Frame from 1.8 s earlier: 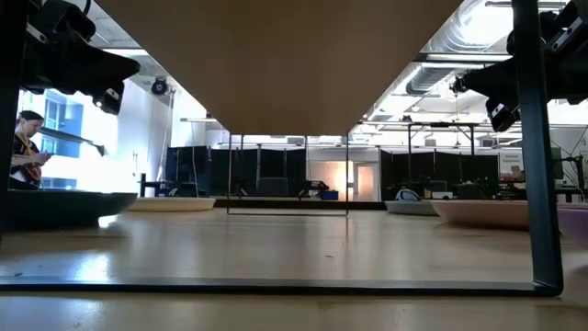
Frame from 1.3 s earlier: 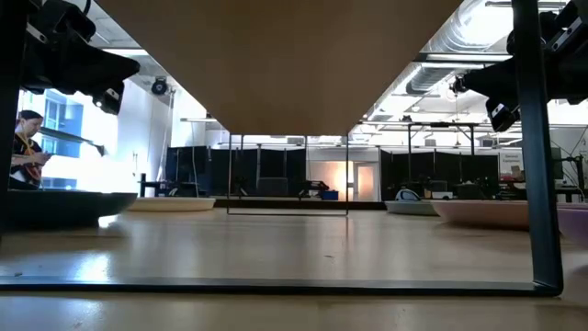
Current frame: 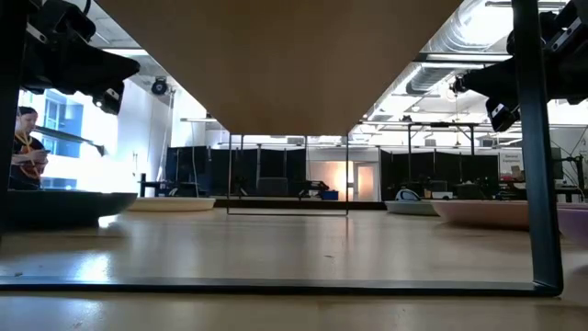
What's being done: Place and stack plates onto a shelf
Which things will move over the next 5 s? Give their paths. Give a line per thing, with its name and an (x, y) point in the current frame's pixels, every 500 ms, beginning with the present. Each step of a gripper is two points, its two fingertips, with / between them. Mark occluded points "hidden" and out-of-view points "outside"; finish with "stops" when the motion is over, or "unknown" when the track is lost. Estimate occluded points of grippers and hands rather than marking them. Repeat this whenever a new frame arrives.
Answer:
pink plate: (508, 214) (508, 214) (508, 214) (508, 214) (508, 214) (508, 214) (508, 214) (509, 148) (509, 81) (510, 28) hidden
robot's right gripper: (451, 100)/(451, 100) (451, 100)/(451, 100) (454, 50)/(454, 50) (430, 72)/(430, 72) (475, 165)/(491, 168) (463, 197)/(479, 198) (471, 217)/(478, 216) (481, 221)/(482, 221) (511, 164)/(511, 164) (480, 54)/(480, 54) (338, 50)/(338, 50)

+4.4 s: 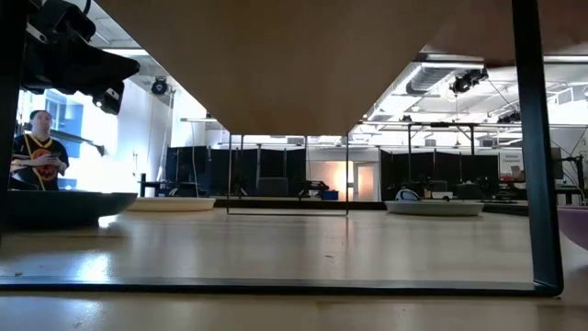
robot's left gripper: (138, 68)/(138, 68) (138, 68)/(138, 68) (138, 68)/(138, 68) (138, 68)/(138, 68) (138, 68)/(138, 68) (138, 68)/(138, 68) (138, 47)/(138, 47) (138, 1)/(138, 1) (167, 24)/(171, 6) (159, 102)/(175, 95) (151, 140)/(157, 140)
robot's right gripper: (494, 70)/(494, 70) (352, 39)/(352, 39) (322, 108)/(322, 108) (321, 115)/(322, 116) (318, 100)/(327, 110) (355, 52)/(359, 72) (356, 4)/(361, 27) (356, 9)/(363, 31) (375, 33)/(383, 51) (380, 46)/(384, 63) (384, 52)/(388, 69)

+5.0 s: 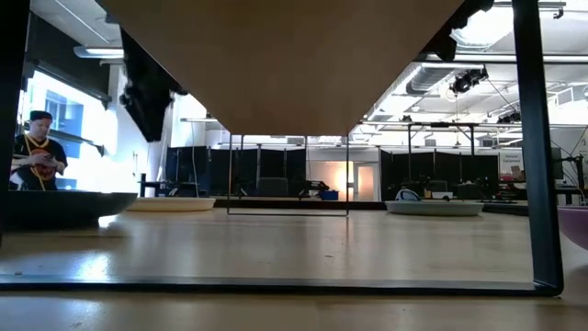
cream plate: (167, 204) (167, 204) (168, 204) (169, 204) (179, 194) (192, 162) hidden hidden hidden hidden hidden
robot's left gripper: (151, 140)/(157, 140) (108, 178)/(128, 178) (116, 192)/(138, 189) (118, 201)/(134, 198) (126, 198)/(127, 198) (162, 121)/(162, 121) (208, 59)/(208, 59) (226, 1)/(226, 1) outside (204, 29)/(204, 29) (216, 46)/(217, 45)
robot's right gripper: (384, 52)/(388, 69) (383, 55)/(388, 71) (382, 56)/(388, 72) (383, 56)/(388, 72) (382, 56)/(388, 72) (382, 55)/(388, 71) (383, 56)/(388, 71) (373, 40)/(379, 58) (373, 26)/(377, 47) (377, 17)/(379, 40) (378, 13)/(381, 37)

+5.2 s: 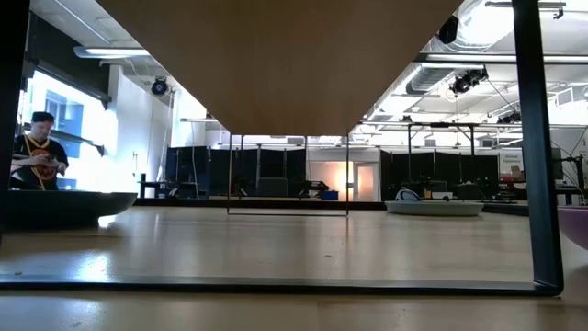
pale grey-green plate: (435, 208) (435, 208) (435, 208) (435, 208) (435, 208) (435, 208) (435, 208) (425, 159) (415, 111) (407, 72) hidden
robot's left gripper: (216, 43)/(218, 40) (218, 12)/(225, 1) (199, 20)/(207, 3) outside outside outside outside outside outside stops
robot's right gripper: (378, 14)/(381, 38) (381, 8)/(383, 33) (395, 45)/(404, 64) (373, 16)/(379, 39) (427, 141)/(447, 149) (460, 190)/(482, 196) (462, 214)/(472, 216) (465, 212)/(465, 212) (462, 148)/(462, 148) (429, 64)/(429, 64) (360, 52)/(360, 52)

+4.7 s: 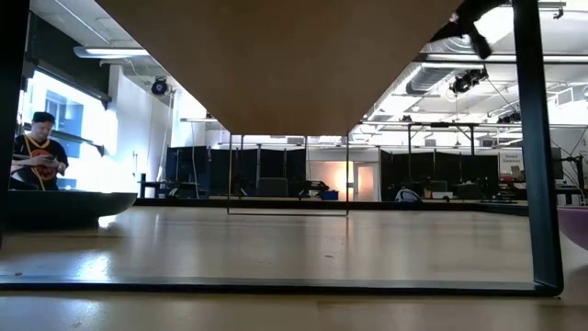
dark green plate: (51, 209) (51, 209) (51, 209) (51, 209) (51, 209) (51, 209) (51, 209) (51, 209) (51, 209) (51, 209) (54, 190)
robot's left gripper: outside outside outside outside outside outside outside (130, 73)/(136, 68) (84, 156)/(86, 155) (93, 183)/(94, 181) (92, 196)/(93, 195)
robot's right gripper: (406, 57)/(406, 57) (347, 73)/(347, 73) (340, 82)/(340, 82) (339, 96)/(339, 96) (332, 84)/(337, 93) (345, 12)/(351, 41) outside/(354, 1) outside/(363, 5) outside/(364, 13) outside/(364, 14) outside/(364, 17)

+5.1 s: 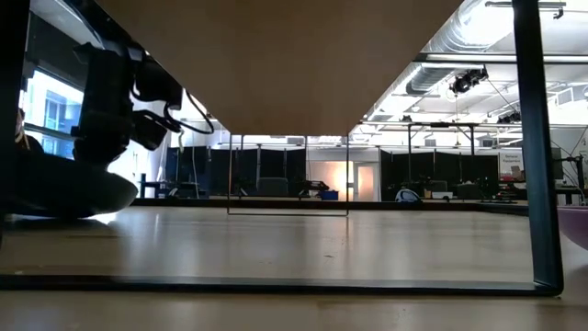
dark green plate: (55, 185) (48, 209) (55, 190) (59, 193) (61, 209) (61, 209) (61, 209) (76, 191) (115, 146) hidden hidden
robot's left gripper: (93, 195)/(94, 194) (114, 179)/(115, 178) (102, 193)/(101, 192) (113, 189)/(113, 188) (129, 183)/(125, 183) (124, 189)/(117, 188) (129, 195)/(122, 194) (121, 195)/(120, 195) (137, 144)/(137, 144) (173, 39)/(174, 39) outside
robot's right gripper: outside/(364, 18) outside/(365, 21) outside/(364, 22) (360, 2)/(365, 24) (360, 3)/(365, 25) (360, 4)/(366, 26) (360, 4)/(366, 26) (360, 4)/(366, 26) (360, 2)/(365, 25) (362, 8)/(367, 30) (391, 13)/(394, 33)

